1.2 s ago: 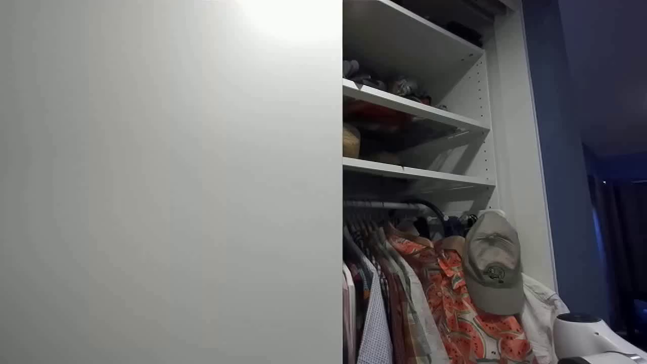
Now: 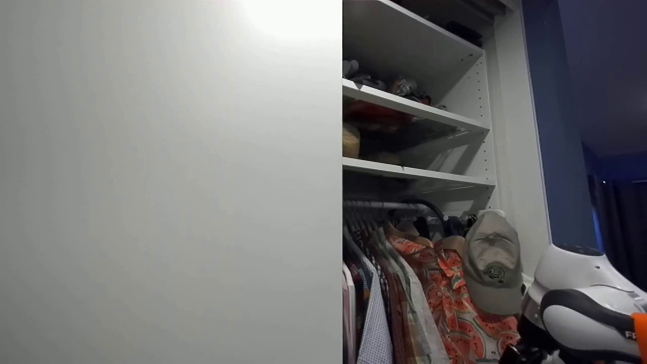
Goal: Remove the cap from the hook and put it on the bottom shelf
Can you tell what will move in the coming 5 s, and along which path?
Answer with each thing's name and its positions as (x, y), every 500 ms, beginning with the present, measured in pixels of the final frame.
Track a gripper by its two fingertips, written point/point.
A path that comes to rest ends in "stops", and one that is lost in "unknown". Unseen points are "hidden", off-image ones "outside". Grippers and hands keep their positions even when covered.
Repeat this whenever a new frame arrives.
khaki baseball cap: (493, 264) (493, 264) (493, 264) (493, 264) (493, 264) (494, 263) (495, 262) (494, 257) (485, 255) (479, 288) (502, 353)
black robot gripper: outside (514, 306)/(519, 308) (509, 273)/(514, 274) (504, 224)/(507, 223) (504, 214)/(507, 207) (499, 223)/(503, 212) (503, 227)/(505, 218) (498, 220)/(500, 216) (481, 214)/(482, 211) (474, 246)/(475, 243) (490, 315)/(491, 312)

